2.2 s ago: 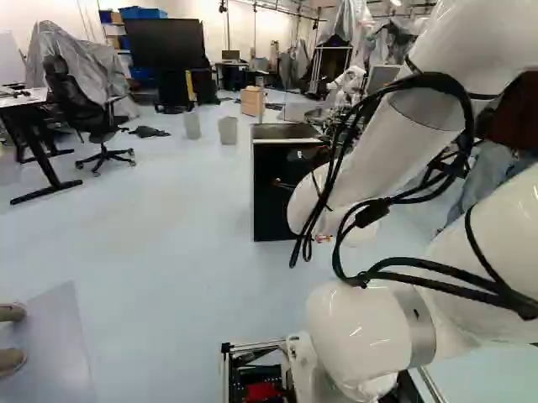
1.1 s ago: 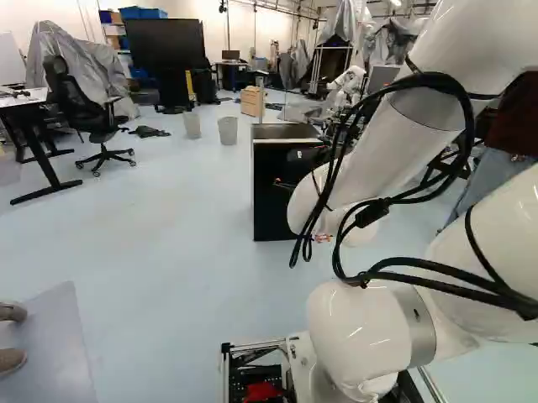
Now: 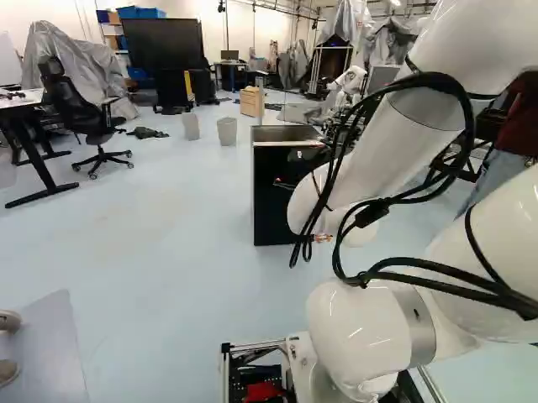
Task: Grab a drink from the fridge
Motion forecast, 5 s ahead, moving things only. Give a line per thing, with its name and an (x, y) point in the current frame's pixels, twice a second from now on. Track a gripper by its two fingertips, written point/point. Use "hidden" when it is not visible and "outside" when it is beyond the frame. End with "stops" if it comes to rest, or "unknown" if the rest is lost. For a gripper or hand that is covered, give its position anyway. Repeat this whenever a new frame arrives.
black mini fridge door: (291, 195) (292, 199) (296, 204) (303, 208) (311, 212) (317, 215) stops
robot's right gripper: (278, 181)/(315, 180) (278, 181)/(315, 180) (278, 181)/(315, 180) (278, 181)/(315, 180) (278, 181)/(315, 180) (278, 181)/(315, 180) (278, 181)/(314, 179) (273, 177)/(309, 176) (266, 169)/(301, 169) (261, 168)/(296, 170) (259, 166)/(292, 169)

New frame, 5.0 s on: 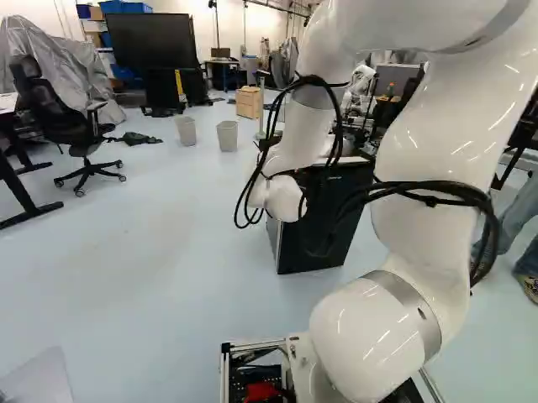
robot's right gripper: (259, 166)/(292, 169) (264, 165)/(295, 171) (274, 168)/(305, 176) (281, 170)/(312, 180) (279, 169)/(309, 180) (275, 167)/(304, 178) (275, 166)/(303, 178) (279, 167)/(306, 180) stops

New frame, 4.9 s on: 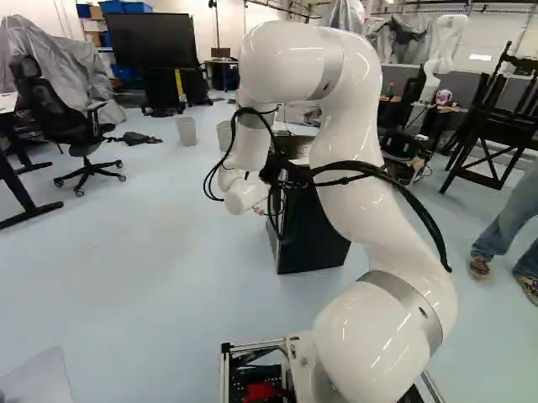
black mini fridge door: (319, 217) (319, 217) (319, 217) (319, 217) (319, 217) (322, 224) (324, 228) (326, 232) (326, 233) (328, 236) (334, 240)
robot's right gripper: (280, 165)/(306, 180) (283, 165)/(309, 179) (286, 170)/(311, 185) (288, 171)/(313, 186) (289, 173)/(315, 187) (290, 177)/(318, 191) (292, 181)/(320, 194) (296, 185)/(326, 198) (304, 188)/(336, 201) (312, 191)/(346, 204) (323, 194)/(357, 208)

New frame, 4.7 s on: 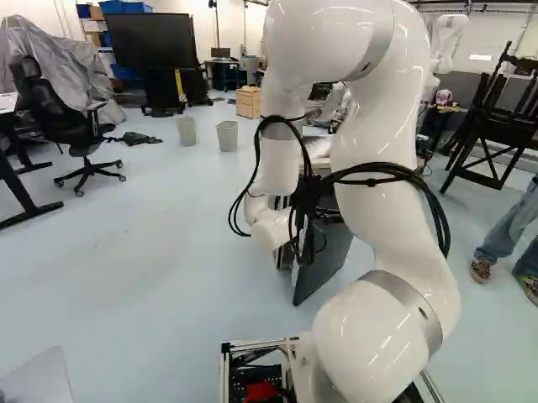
black mini fridge door: (330, 238) (336, 242) (343, 245) (351, 249) (364, 250) (377, 251) (390, 250) (400, 248) (407, 245) (411, 243) (411, 243)
robot's right gripper: (316, 192)/(350, 206) (329, 195)/(363, 211) (343, 199)/(379, 217) (362, 203)/(397, 224) (382, 207)/(416, 232) (405, 213)/(437, 242) (428, 217)/(456, 249) (445, 216)/(469, 249) (460, 214)/(479, 248) (473, 213)/(488, 248) (465, 210)/(489, 243)

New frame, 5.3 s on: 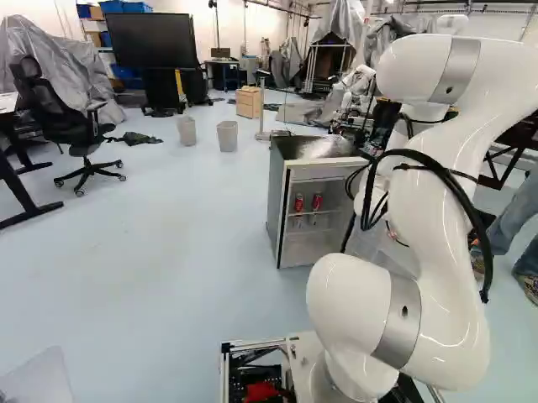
robot's right gripper: (452, 205)/(483, 236) (426, 198)/(463, 224) (396, 191)/(435, 211) (372, 184)/(410, 198) (350, 183)/(386, 193) (329, 188)/(361, 193) (311, 194)/(341, 196) (309, 198)/(338, 200) (308, 200)/(335, 202) (305, 202)/(330, 203) (302, 200)/(326, 200)

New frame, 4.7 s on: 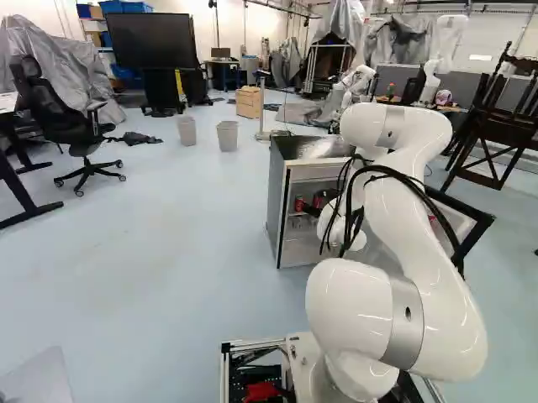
robot's right gripper: (304, 202)/(329, 202) (301, 199)/(325, 199) (301, 197)/(324, 196) (305, 198)/(328, 197) (304, 201)/(326, 200) (307, 199)/(329, 198) (307, 197)/(326, 196) (312, 196)/(319, 195) (313, 193)/(322, 193) (317, 193)/(326, 193) (318, 193)/(327, 193)

